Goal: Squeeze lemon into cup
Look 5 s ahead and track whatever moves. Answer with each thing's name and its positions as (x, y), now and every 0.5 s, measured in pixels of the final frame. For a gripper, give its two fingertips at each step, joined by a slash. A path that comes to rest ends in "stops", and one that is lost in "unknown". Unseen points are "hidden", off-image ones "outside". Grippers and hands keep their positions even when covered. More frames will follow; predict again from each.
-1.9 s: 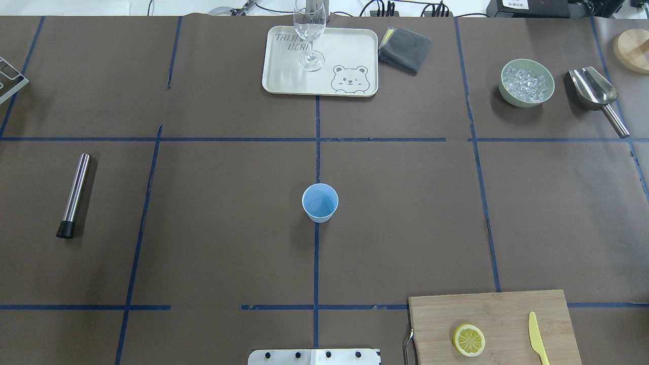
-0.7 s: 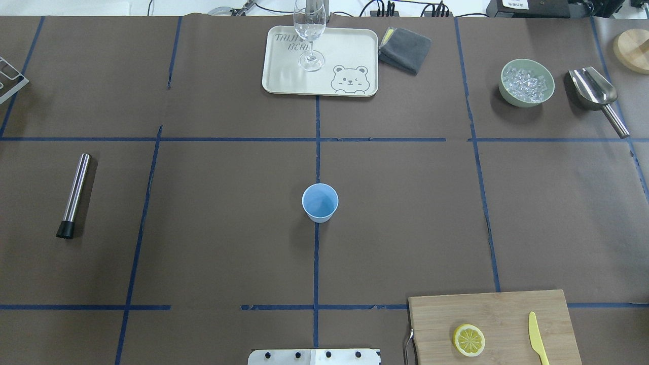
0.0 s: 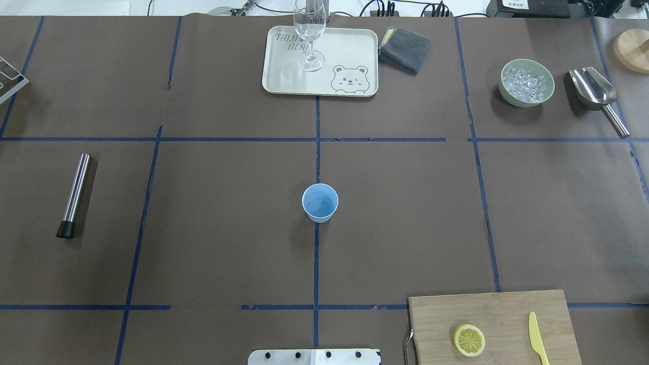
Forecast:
robot's right gripper: outside (623, 180)/outside (556, 208)/(591, 199) (473, 275)/(513, 272) (453, 335)/(495, 333) (455, 346)/(496, 344) (453, 347)/(494, 345) (447, 345)/(486, 344) (450, 341)/(480, 340) (453, 331)/(480, 331) (455, 326)/(481, 326)

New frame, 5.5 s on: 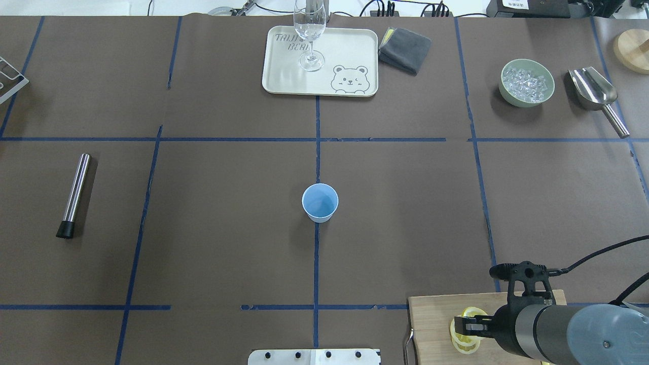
lemon slice: (474, 322) (451, 293) (396, 239) (350, 204) (328, 197) (322, 203) stops
robot's left gripper: outside outside outside outside outside outside outside outside/(8, 155) (45, 158)/(78, 160) (64, 167)/(93, 168) (71, 175)/(98, 177)
robot's right gripper: (459, 322)/(486, 323) (438, 294)/(465, 297) (384, 236)/(410, 242) (335, 195)/(362, 203) (319, 189)/(347, 199) (314, 189)/(342, 198) (311, 188)/(343, 199) (350, 170)/(389, 183) (435, 157)/(475, 165) (456, 162)/(495, 169) (455, 163)/(495, 170)

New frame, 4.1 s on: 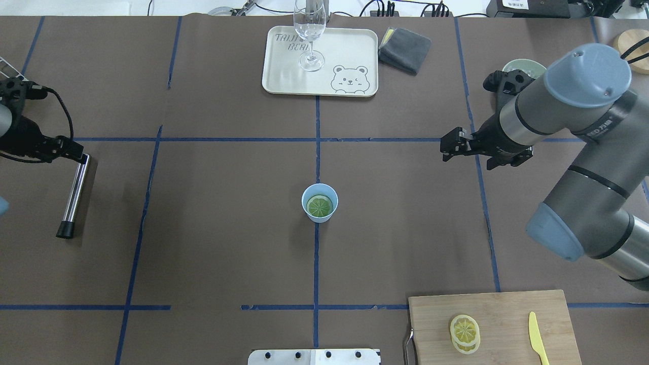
steel muddler with black tip: (74, 196) (74, 196) (74, 196) (87, 191) (104, 185) (149, 178) (250, 166) (314, 157) (320, 156) (322, 165) (322, 172)
robot's left gripper: (53, 160)/(85, 162) (65, 169)/(94, 171) (73, 176)/(98, 177) (84, 174)/(97, 175) (94, 168)/(105, 169) (166, 159)/(176, 162) (283, 157)/(293, 163) (325, 125)/(337, 133) (311, 137)/(324, 143) (313, 145)/(327, 150) (318, 150)/(331, 155)
robot's right gripper: (445, 159)/(485, 166) (456, 162)/(496, 169) (455, 163)/(495, 170) (455, 163)/(494, 170) (456, 164)/(496, 171) (459, 157)/(499, 164) (483, 147)/(523, 156) (496, 143)/(537, 152) stops

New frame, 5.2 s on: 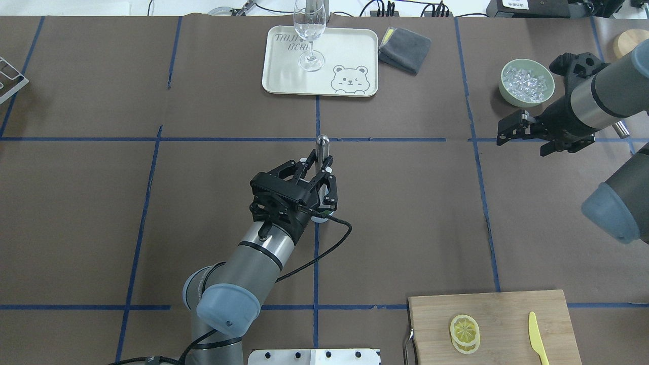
steel muddler with black tip: (322, 174) (325, 173) (328, 172) (332, 171) (334, 150) (270, 124) (195, 105) (127, 113) (91, 146) (81, 167) (76, 179)
robot's left gripper: (317, 153)/(329, 158) (315, 157)/(328, 161) (316, 160)/(329, 165) (329, 149)/(342, 156) (334, 125)/(348, 133) (265, 100)/(279, 107) (195, 81)/(206, 88) (133, 85)/(144, 91) (89, 124)/(101, 127) (85, 144)/(96, 146) (78, 157)/(90, 158)

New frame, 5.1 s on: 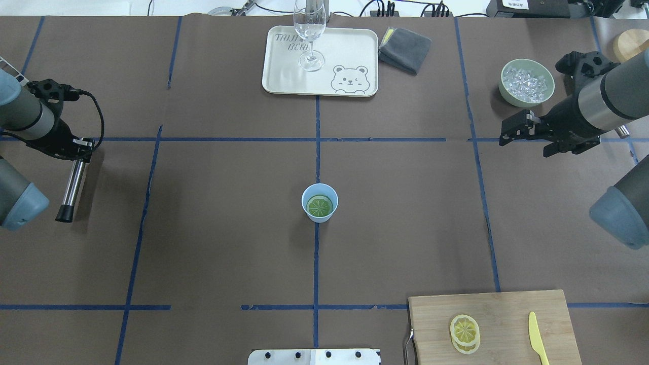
robot's left gripper: (77, 158)/(89, 159) (75, 162)/(86, 163) (76, 162)/(87, 163) (74, 162)/(89, 163) (65, 151)/(91, 154) outside/(37, 125) outside outside outside outside outside
robot's right gripper: (501, 143)/(542, 153) (502, 143)/(542, 153) (501, 143)/(542, 153) (502, 143)/(542, 153) (509, 137)/(549, 148) (583, 118)/(624, 128) outside outside outside stops

